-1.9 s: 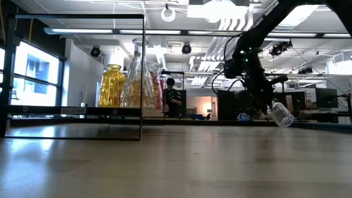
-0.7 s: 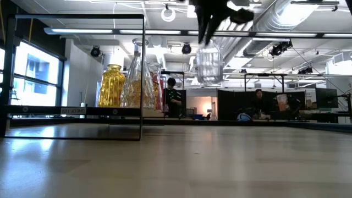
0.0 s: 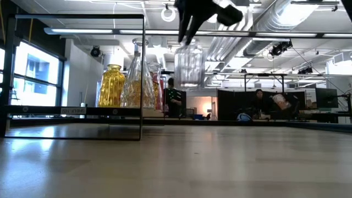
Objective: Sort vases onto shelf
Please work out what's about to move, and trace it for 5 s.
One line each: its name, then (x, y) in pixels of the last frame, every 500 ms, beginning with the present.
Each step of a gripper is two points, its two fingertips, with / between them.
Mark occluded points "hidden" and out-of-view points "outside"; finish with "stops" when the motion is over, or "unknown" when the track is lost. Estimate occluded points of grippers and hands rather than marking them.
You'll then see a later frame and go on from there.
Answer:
clear paneled glass jar vase: (190, 64) (173, 74) (158, 78) (147, 78) (141, 78) (135, 81) (129, 79) (130, 79) (132, 81) stops
tall clear conical glass vase: (139, 78) (134, 77) (122, 76) (110, 75) (104, 75) (96, 74) (91, 74) stops
robot's right gripper: (185, 42)/(185, 42) (168, 52)/(168, 52) (149, 57)/(149, 57) (145, 55)/(145, 55) (141, 52)/(141, 52) (136, 59)/(136, 59) (129, 54)/(131, 56) (129, 53)/(132, 56) (119, 45)/(130, 56) (118, 44)/(129, 55) (139, 15)/(144, 21)

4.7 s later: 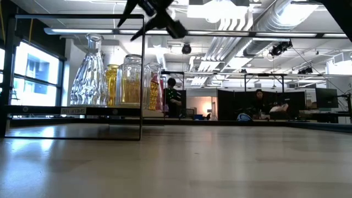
robot's right gripper: (118, 30)/(129, 41) (140, 21)/(141, 23) (133, 37)/(133, 37) (135, 55)/(135, 55) (132, 63)/(132, 63) (130, 65)/(130, 65) (125, 61)/(125, 61) (144, 69)/(144, 69) (138, 70)/(138, 70) (138, 70)/(138, 70) (143, 68)/(143, 68)

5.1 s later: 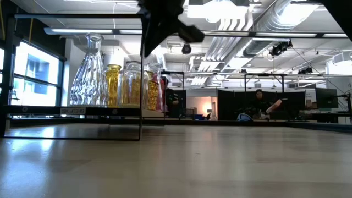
robot's left gripper: outside outside (71, 28)/(68, 19) (79, 54)/(77, 47) (84, 64)/(83, 59) (87, 65)/(87, 60) (86, 64)/(85, 59) (66, 12)/(63, 4) outside outside outside
robot's right gripper: (143, 60)/(143, 60) (180, 13)/(180, 13) (192, 7)/(192, 7) (194, 7)/(194, 7) (194, 7)/(194, 7) (194, 7)/(194, 7) (194, 7)/(194, 7) (195, 8)/(195, 8) (196, 9)/(196, 9) stops

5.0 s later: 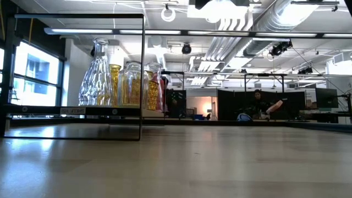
squat clear ribbed glass vase: hidden hidden hidden hidden hidden hidden hidden (15, 112) (26, 113) stops
robot's right gripper: (198, 10)/(198, 10) (201, 7)/(201, 7) (202, 6)/(202, 6) (202, 5)/(202, 5) stops

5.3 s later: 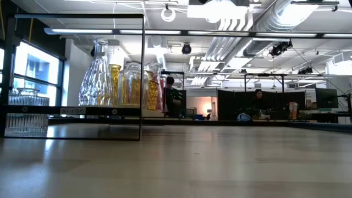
short yellow ribbed glass vase: hidden hidden hidden (3, 98) (3, 98) (4, 98) (10, 97) (12, 97) stops
robot's left gripper: outside outside outside outside outside outside outside outside (13, 44)/outside (9, 58)/outside (4, 61)/outside

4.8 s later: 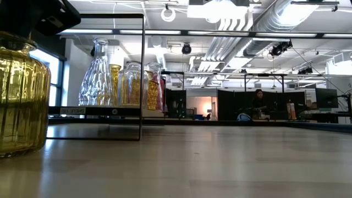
short yellow ribbed glass vase: (15, 97) (11, 98) (6, 99) hidden hidden hidden hidden hidden (67, 36) (74, 64) (84, 77)
robot's left gripper: (10, 61)/outside outside outside outside outside outside outside outside (60, 19)/(60, 19) (75, 51)/(75, 50) (86, 60)/(86, 59)
robot's right gripper: (206, 1)/(206, 1) (206, 0)/(206, 0) (206, 0)/(206, 0) (206, 1)/(206, 1) (206, 1)/(206, 1) (205, 1)/(205, 1) (205, 4)/(205, 4) (204, 4)/(204, 4) (204, 11)/(204, 11) (204, 24)/(204, 24) (204, 24)/(204, 24)

